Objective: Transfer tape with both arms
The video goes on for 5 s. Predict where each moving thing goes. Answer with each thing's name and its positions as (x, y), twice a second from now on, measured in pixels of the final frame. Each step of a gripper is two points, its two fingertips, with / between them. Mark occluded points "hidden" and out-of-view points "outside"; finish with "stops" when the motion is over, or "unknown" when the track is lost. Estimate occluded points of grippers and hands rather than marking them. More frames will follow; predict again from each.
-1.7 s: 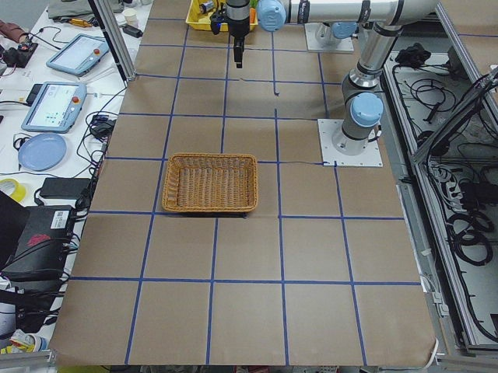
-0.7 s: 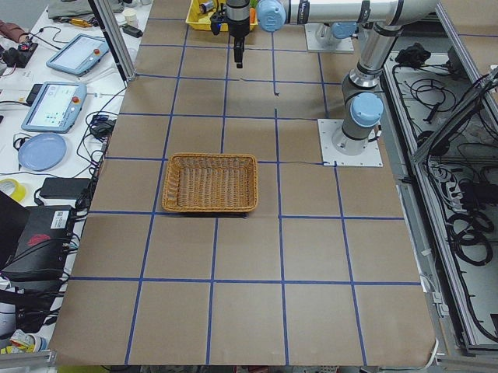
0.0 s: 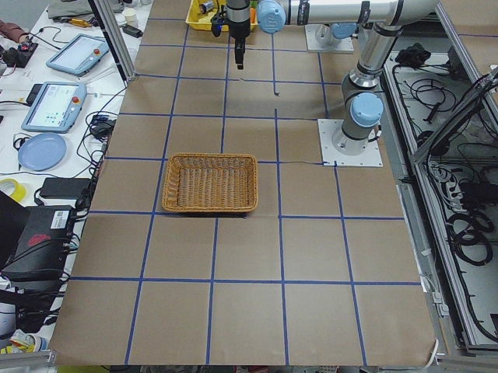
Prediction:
robot's right gripper: outside outside outside outside outside outside (226, 3)/outside (228, 10)/(225, 4) (228, 8)/(227, 6) outside (208, 3)/(208, 0)

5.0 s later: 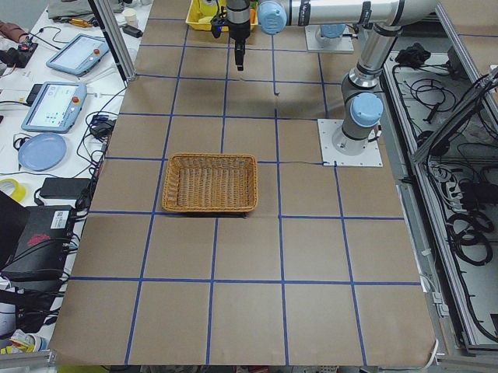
yellow tape roll: (208, 5) (201, 25) (195, 44) (194, 64) (194, 72) stops
robot's left gripper: (241, 71)/(242, 56) (241, 72)/(242, 56) (241, 72)/(242, 57) (241, 72)/(242, 57) (241, 72)/(242, 57) (241, 72)/(242, 57) (236, 71)/(238, 55) (218, 68)/(220, 51) (203, 68)/(205, 51) (186, 72)/(189, 56) (182, 82)/(185, 67)
robot's right gripper: (209, 1)/outside (206, 20)/(206, 18) (194, 42)/(194, 40) (192, 64)/(192, 62) (194, 70)/(194, 67) (196, 67)/(195, 61) (200, 47)/(199, 36) (217, 6)/outside outside stops

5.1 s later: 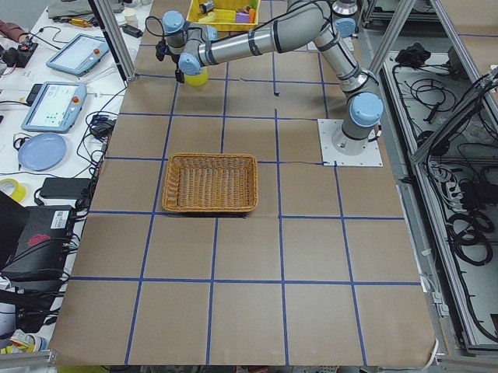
yellow tape roll: (195, 74) (195, 74) (193, 78) (190, 85) (187, 93) (201, 125) (215, 158) (222, 178) (223, 184) stops
robot's left gripper: (183, 83)/(185, 67) (189, 83)/(192, 69) (196, 83)/(197, 75) (193, 86)/(194, 83) (182, 102)/(183, 99) (190, 138)/(191, 134) (210, 173)/(211, 168) (222, 192)/(223, 188) (208, 194)/(213, 178) (201, 152)/(203, 136) (210, 101)/(209, 84)

